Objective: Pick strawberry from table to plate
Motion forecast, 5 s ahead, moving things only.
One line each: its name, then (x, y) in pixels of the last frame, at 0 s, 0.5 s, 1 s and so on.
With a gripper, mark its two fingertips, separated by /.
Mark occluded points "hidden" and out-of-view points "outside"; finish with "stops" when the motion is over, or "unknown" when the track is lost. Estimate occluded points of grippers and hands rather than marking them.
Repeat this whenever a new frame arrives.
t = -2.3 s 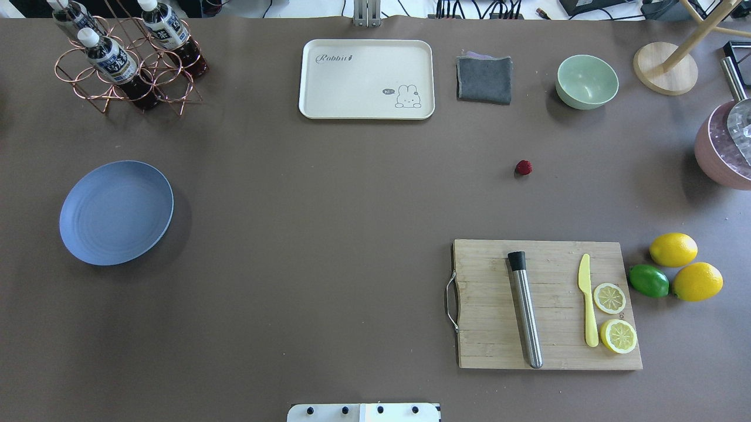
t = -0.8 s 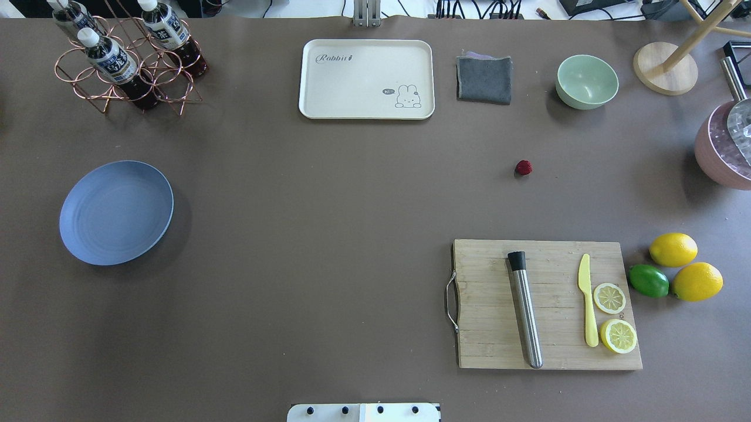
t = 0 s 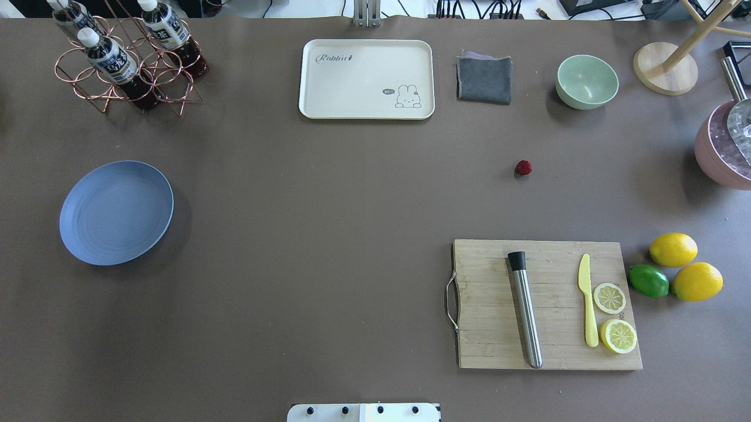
blue plate: (116, 213) (116, 213) (116, 213) (116, 213) (116, 213) (119, 213) (132, 210) (147, 206) (226, 201) (304, 206) (350, 237)
robot's left gripper: outside outside outside outside (16, 199)/(54, 201) (63, 209)/(95, 210) (81, 209)/(99, 209) (99, 202)/(101, 202) (154, 182)/(156, 181) (251, 211)/(253, 211) (305, 250)/(307, 249)
robot's right gripper: outside outside outside outside outside outside outside outside outside (683, 156)/(729, 160) (604, 159)/(649, 164)

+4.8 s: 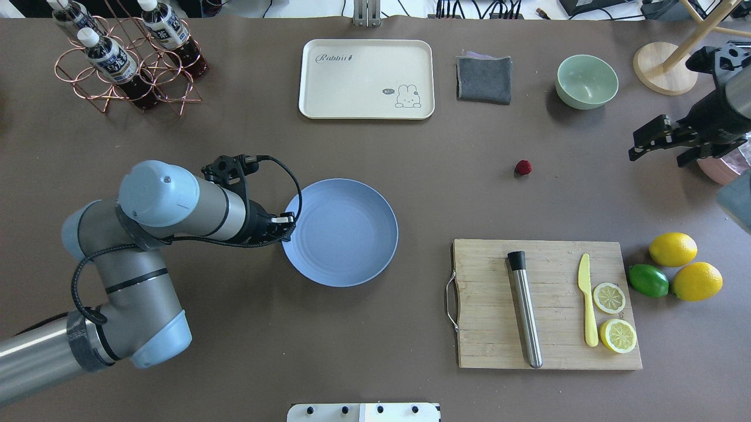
blue plate: (340, 232) (366, 246) stops
red strawberry: (523, 168) (523, 168) (523, 168) (523, 168) (523, 167) (520, 164) (476, 176) (414, 212) (372, 242) (371, 247) (373, 250)
robot's left gripper: (290, 241)/(292, 241) (315, 253)/(317, 252) (307, 254)/(321, 250) (298, 255)/(326, 248) (296, 255)/(326, 247) (295, 253)/(325, 245) (267, 231)/(297, 223) (182, 188)/(213, 185) (139, 172)/(170, 172) (130, 170)/(162, 171) (127, 170)/(160, 171)
robot's right gripper: (625, 157)/(670, 162) (572, 162)/(617, 166) (529, 156)/(570, 158) (508, 158)/(547, 158) (510, 164)/(540, 164) (513, 163)/(527, 163) (480, 166)/(494, 166) (401, 210)/(417, 212) (363, 241)/(378, 243) (364, 247)/(378, 248) (364, 248)/(382, 250)

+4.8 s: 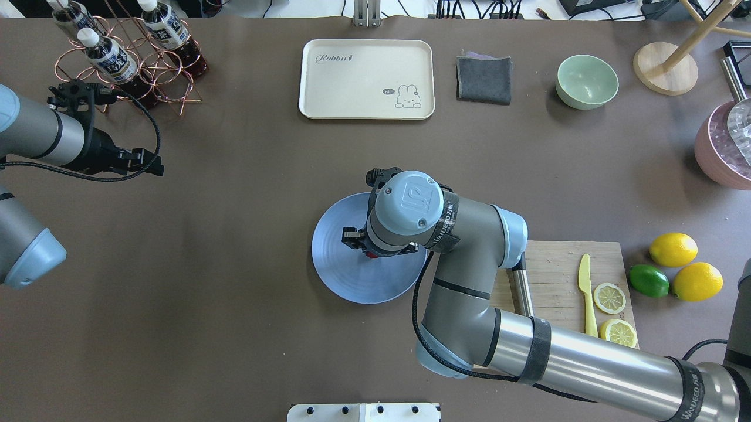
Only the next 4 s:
robot's left gripper: (128, 170)/(160, 171) (127, 170)/(160, 171) (103, 149)/(136, 150) outside/(29, 115) outside outside outside outside outside
robot's right gripper: (365, 248)/(380, 250) (359, 244)/(385, 247) (397, 197)/(444, 204) (557, 160)/(605, 159) (736, 158)/outside outside outside outside outside

